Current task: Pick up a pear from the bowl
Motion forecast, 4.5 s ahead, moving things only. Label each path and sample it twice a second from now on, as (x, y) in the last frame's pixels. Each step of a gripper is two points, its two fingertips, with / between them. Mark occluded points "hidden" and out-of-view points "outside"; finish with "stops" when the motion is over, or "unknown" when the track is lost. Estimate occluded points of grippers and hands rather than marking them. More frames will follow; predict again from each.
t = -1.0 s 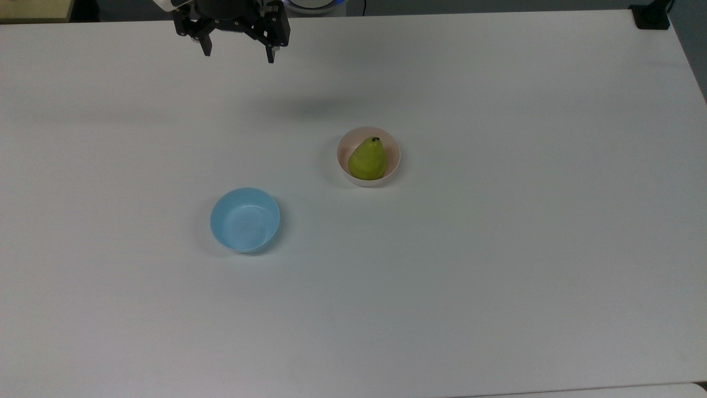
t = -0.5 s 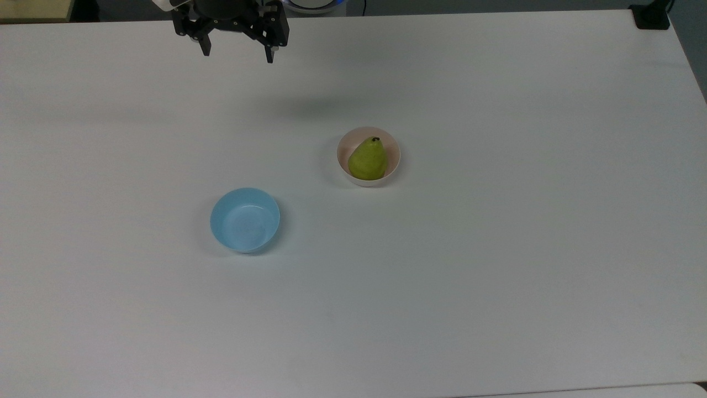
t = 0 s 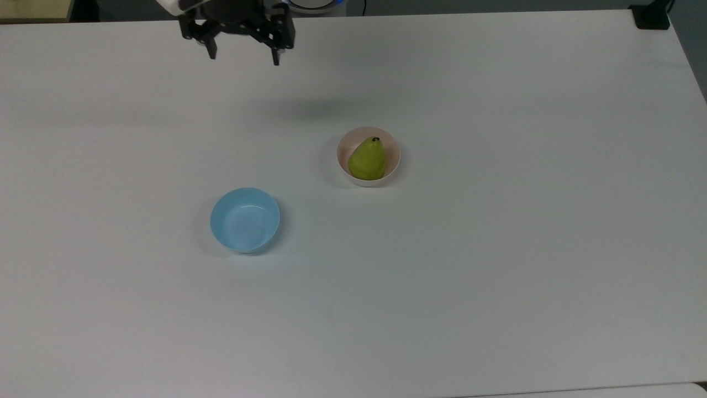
green pear: (368, 159) (368, 159) (368, 159) (368, 159) (369, 158) (370, 145) (303, 136) (295, 143) (293, 154) (293, 154)
gripper: (218, 55)/(275, 61) (310, 101)/(364, 97) (348, 143)/(396, 138) (349, 155)/(389, 149) (355, 156)/(387, 150) (354, 142)/(387, 134) (285, 133)/(321, 125) (278, 143)/(311, 135) (270, 153)/(315, 142) (260, 129)/(312, 127)

